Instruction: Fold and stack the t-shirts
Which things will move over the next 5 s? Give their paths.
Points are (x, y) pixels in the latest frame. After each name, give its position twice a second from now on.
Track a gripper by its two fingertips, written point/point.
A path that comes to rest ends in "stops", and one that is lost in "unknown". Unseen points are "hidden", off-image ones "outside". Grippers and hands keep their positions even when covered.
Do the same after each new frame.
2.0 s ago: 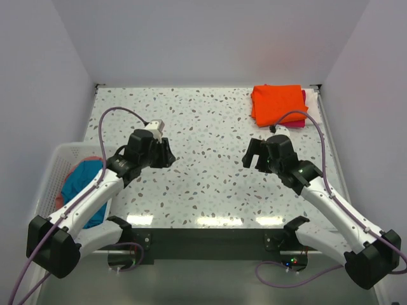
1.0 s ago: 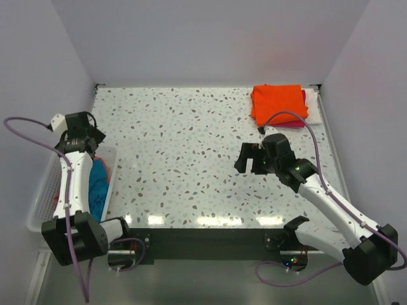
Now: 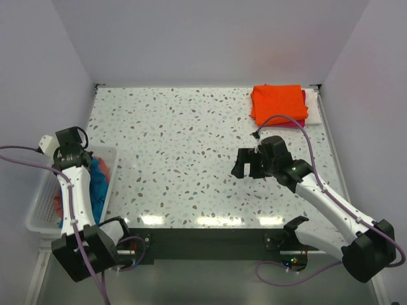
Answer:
teal t-shirt: (85, 193) (123, 165) (161, 137) (203, 151) (203, 152) (203, 152) (203, 152) (202, 150) (201, 146) (204, 141) (204, 140)
robot's left gripper: (83, 164)/(83, 163) (71, 114)/(72, 113) (131, 64)/(132, 64) (194, 104)/(197, 104) (167, 132)/(179, 128) (187, 162)/(199, 163) (195, 167)/(200, 169) (181, 156)/(181, 156) (151, 150)/(151, 150) (149, 121)/(159, 116) (170, 151)/(176, 150)
robot's right gripper: (232, 172)/(251, 171) (231, 172)/(250, 171) (232, 168)/(251, 167) (235, 165)/(255, 164) (232, 171)/(249, 171) (226, 173)/(240, 174) (235, 172)/(236, 172) (253, 142)/(253, 142) (263, 121)/(263, 121) (262, 121)/(273, 125) (261, 139)/(274, 143)

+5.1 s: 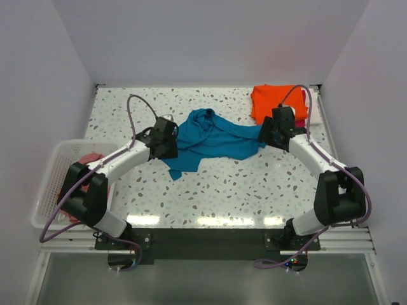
teal t-shirt: (204, 140) (204, 140) (204, 140) (198, 140) (198, 139) (199, 139) (200, 138) (200, 137) (196, 138) stops
robot's left gripper: (170, 155)/(176, 155) (171, 166)/(180, 166) (161, 159)/(172, 157) (150, 140)/(156, 138) (151, 133)/(163, 130) (176, 157)/(188, 158) (175, 164)/(175, 164) (161, 174)/(161, 174) (157, 166)/(157, 166) (158, 156)/(158, 156) (157, 155)/(157, 155)
robot's right gripper: (260, 140)/(273, 144) (228, 151)/(242, 152) (204, 160)/(219, 158) (235, 146)/(250, 148) (242, 146)/(258, 148) (247, 141)/(264, 143) (256, 139)/(263, 139) (260, 108)/(260, 108) (254, 104)/(270, 106) (238, 134)/(250, 137) (229, 140)/(237, 142)

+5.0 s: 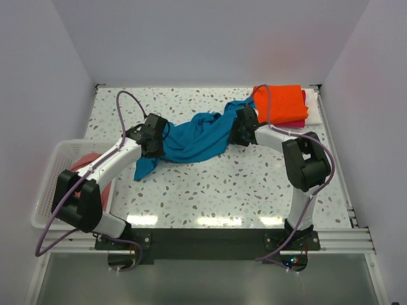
teal t-shirt: (196, 137) (200, 136) (204, 137) (205, 140) (207, 143) (207, 144) (208, 143) (204, 138) (180, 130) (178, 107) (182, 79)
robot's left gripper: (157, 155)/(157, 155) (156, 154)/(156, 154) (159, 156)/(159, 156) (159, 166)/(167, 165) (143, 181)/(155, 176) (134, 183)/(148, 177) (145, 174)/(145, 174) (137, 142)/(137, 142) (82, 91)/(82, 91) (105, 69)/(105, 69) (133, 12)/(133, 12)
robot's right gripper: (229, 140)/(236, 142) (240, 141)/(240, 141) (269, 136)/(270, 136) (263, 157)/(277, 160) (259, 170)/(271, 174) (256, 166)/(268, 170) (261, 169)/(261, 169) (264, 145)/(264, 145) (286, 98)/(286, 98) (268, 79)/(268, 79) (242, 48)/(242, 48)

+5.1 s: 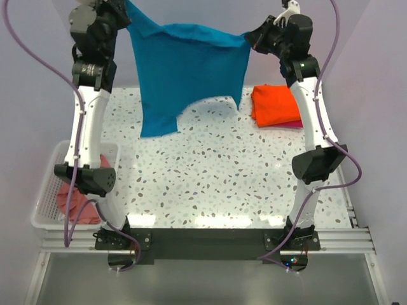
teal t-shirt: (183, 71) (183, 92) (189, 133) (191, 136) (190, 132) (189, 127) (189, 125) stops
robot's left gripper: outside (134, 80)/(134, 80) (144, 163)/(144, 163) (143, 165)/(143, 165) (147, 141)/(147, 141) (140, 128)/(140, 128) (139, 125)/(139, 125) (138, 116)/(138, 116) (147, 116)/(147, 116) stops
robot's right gripper: (247, 36)/(247, 36) (247, 105)/(247, 105) (252, 170)/(252, 170) (258, 168)/(258, 168) (253, 150)/(253, 150) (255, 142)/(255, 142) (255, 141)/(256, 141) (255, 137)/(256, 138) (252, 128)/(258, 133) (253, 130)/(261, 135) (244, 134)/(252, 137)

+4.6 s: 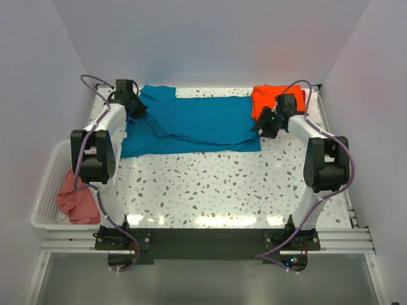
robot's right gripper: (251, 130)/(259, 135) (242, 135)/(251, 138) (244, 141)/(253, 142) (248, 136)/(254, 136) (249, 137)/(252, 138) (248, 130)/(248, 130) (249, 127)/(253, 127) (247, 135)/(255, 137) (249, 137)/(249, 137) (250, 129)/(250, 129) (248, 125)/(250, 125)

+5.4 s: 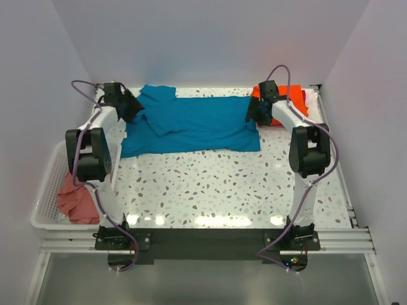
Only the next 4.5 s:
robot's left gripper: (136, 116)/(144, 108) (158, 133)/(158, 133) (160, 136)/(160, 136) (162, 122)/(165, 120) (165, 111)/(172, 107) (140, 141)/(148, 135) (129, 163)/(139, 155) (128, 154)/(136, 145) (128, 152)/(135, 144) (126, 158)/(135, 148)
robot's right gripper: (247, 121)/(259, 125) (245, 133)/(249, 133) (248, 130)/(252, 131) (251, 125)/(256, 126) (253, 127)/(260, 129) (252, 143)/(261, 146) (251, 142)/(261, 145) (251, 145)/(260, 148) stops

